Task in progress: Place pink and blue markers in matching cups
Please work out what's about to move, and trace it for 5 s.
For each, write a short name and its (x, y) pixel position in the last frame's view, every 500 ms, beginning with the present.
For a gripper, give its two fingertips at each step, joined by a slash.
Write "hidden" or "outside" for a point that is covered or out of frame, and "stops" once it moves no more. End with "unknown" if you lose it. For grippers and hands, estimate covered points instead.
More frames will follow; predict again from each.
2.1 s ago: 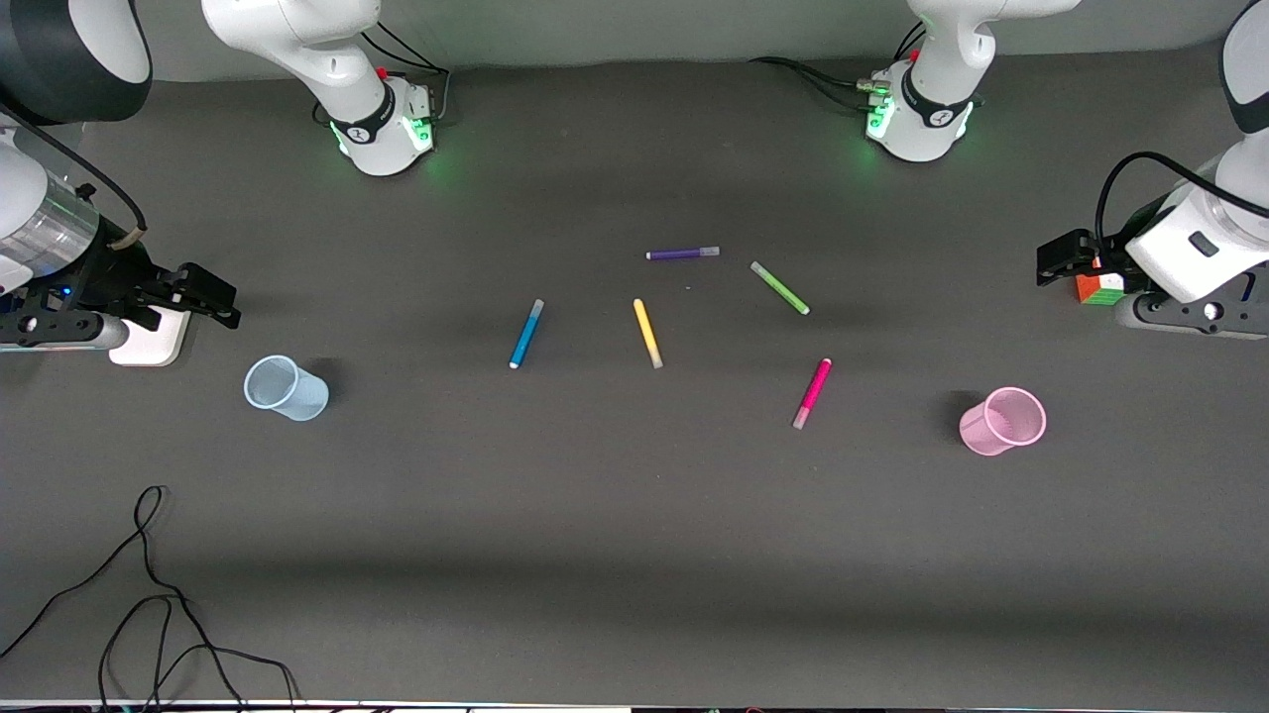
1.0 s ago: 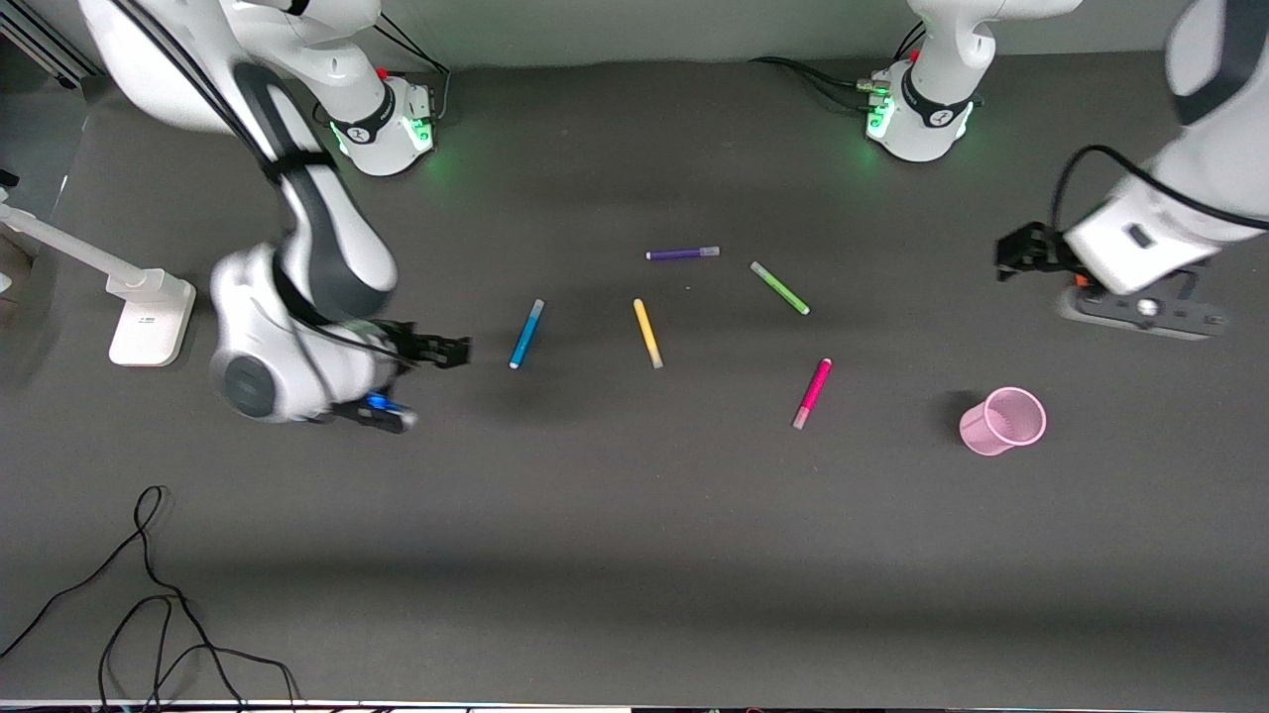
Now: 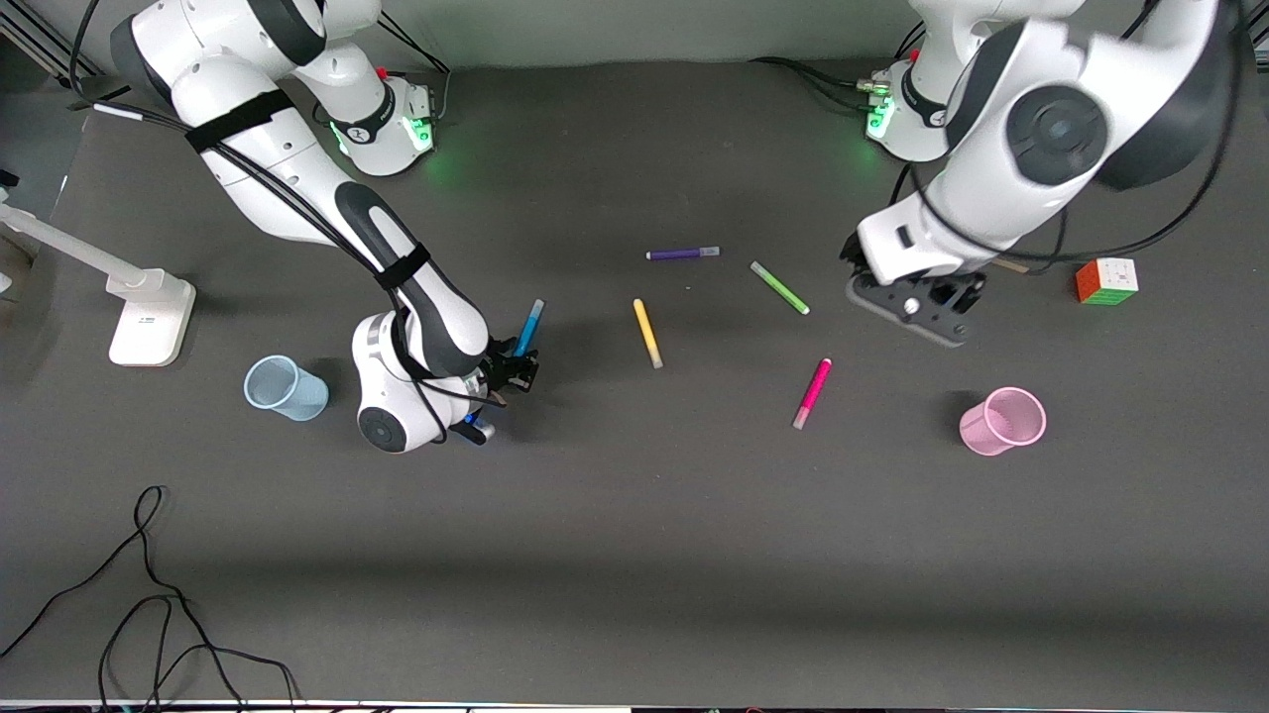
blue marker: (527, 333) (527, 339) (519, 346) (517, 347) (517, 347) (519, 347) (474, 349) (332, 364) (233, 377) (262, 387) (272, 391)
pink marker: (811, 392) (811, 392) (811, 392) (811, 392) (811, 392) (813, 402) (893, 395) (1021, 372) (1071, 367) (1040, 368) (1028, 369)
robot's left gripper: (858, 274)/(922, 304) (817, 316)/(870, 343) (798, 342)/(844, 368) (799, 353)/(844, 378) (810, 365)/(829, 374) (817, 374)/(826, 378) (882, 359)/(893, 363) (1017, 331)/(1030, 332) (1061, 316)/(1074, 316) (1037, 328)/(1049, 328) (1022, 340)/(1034, 341)
robot's right gripper: (512, 340)/(534, 353) (513, 349)/(520, 354) (441, 359)/(441, 359) (447, 351)/(466, 362) (479, 348)/(517, 374) (501, 360)/(513, 368) (468, 363)/(476, 368) (303, 385)/(313, 387) (219, 391)/(230, 391) (236, 402)/(250, 402) (210, 395)/(267, 394)

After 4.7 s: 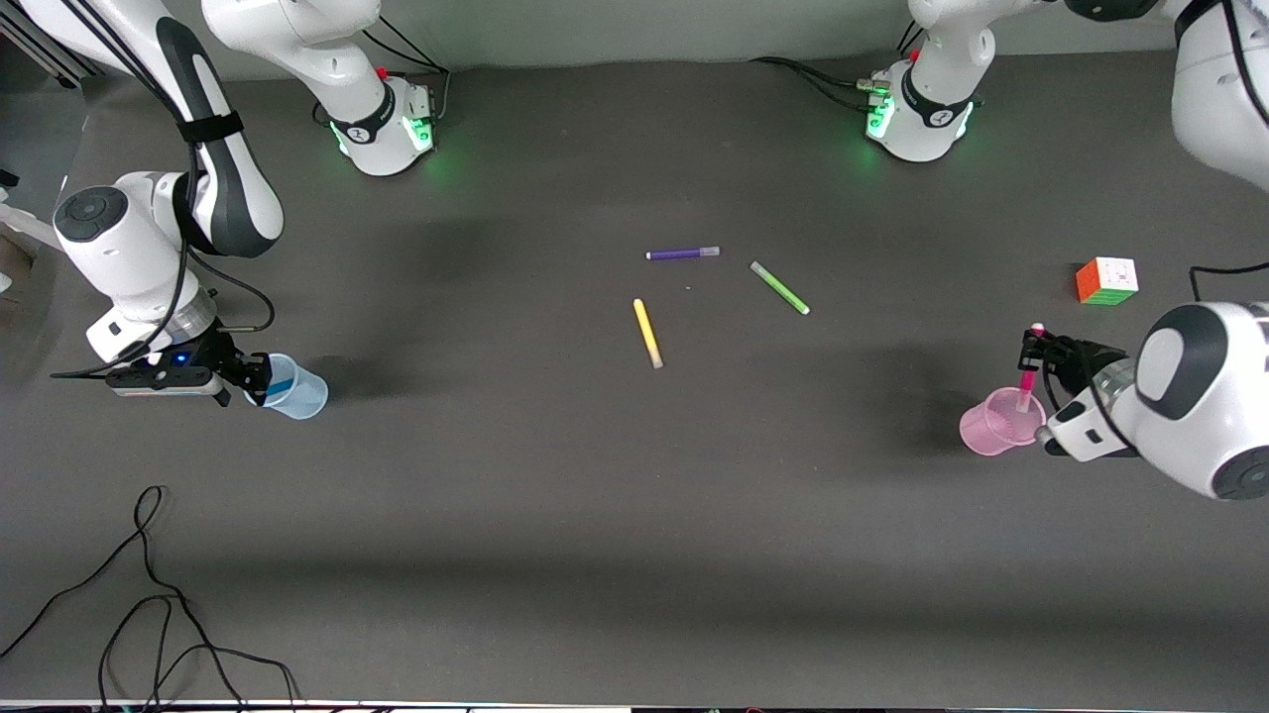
pink marker: (1029, 368) (1027, 370) (1025, 372) (1023, 373) (1021, 374) (1018, 384) (1017, 390) (1023, 394) (1011, 405) (1001, 412) (1001, 412)
robot's left gripper: (1028, 335)/(1040, 336) (1022, 340)/(1034, 341) (1022, 340)/(1034, 341) (1022, 340)/(1034, 341) (1020, 341)/(1031, 342) (1017, 355)/(1029, 355) (1017, 360)/(1029, 360) (1022, 364)/(1034, 365) (1020, 366)/(1036, 367) (1019, 371)/(1081, 372) (1060, 362)/(1136, 363)
robot's right gripper: (229, 402)/(258, 402) (202, 389)/(262, 389) (175, 360)/(243, 356) (164, 309)/(238, 304) (164, 310)/(235, 307) (174, 317)/(244, 314) stops

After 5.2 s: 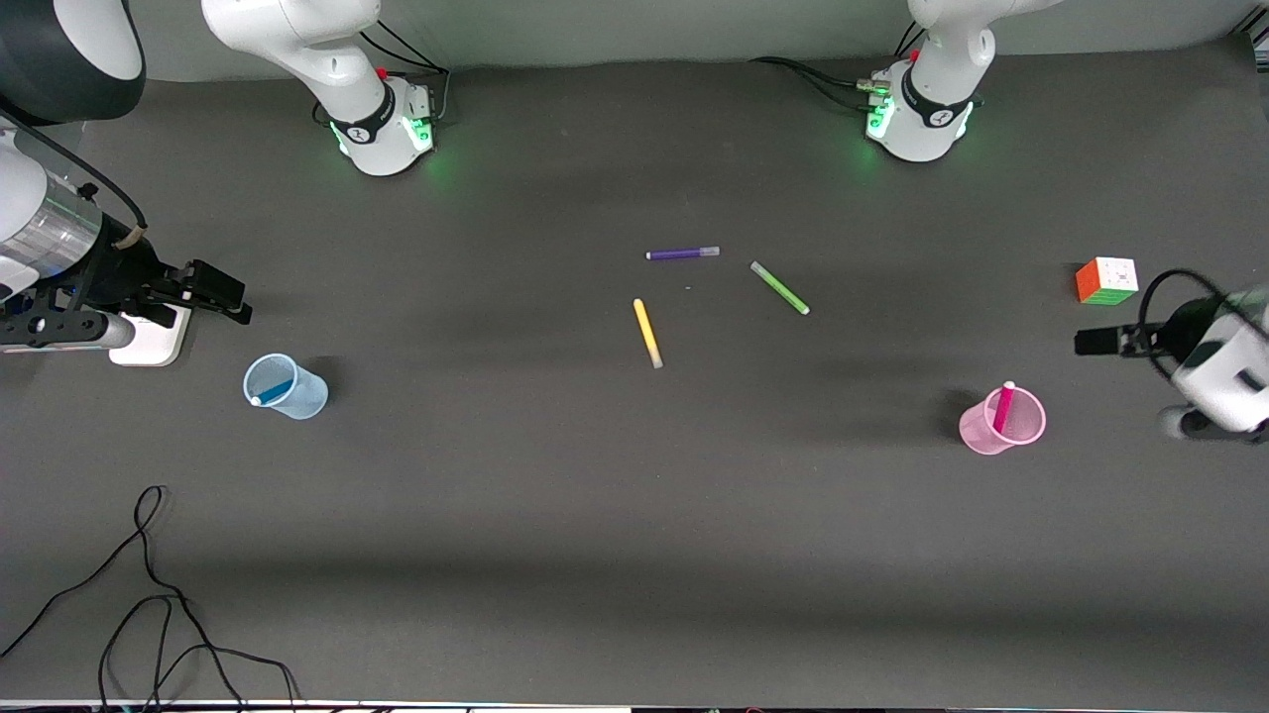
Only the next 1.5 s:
robot's left gripper: (1079, 346)/(1157, 345) (1081, 303)/(1159, 303) (1066, 282)/(1148, 285) (1064, 281)/(1145, 284)

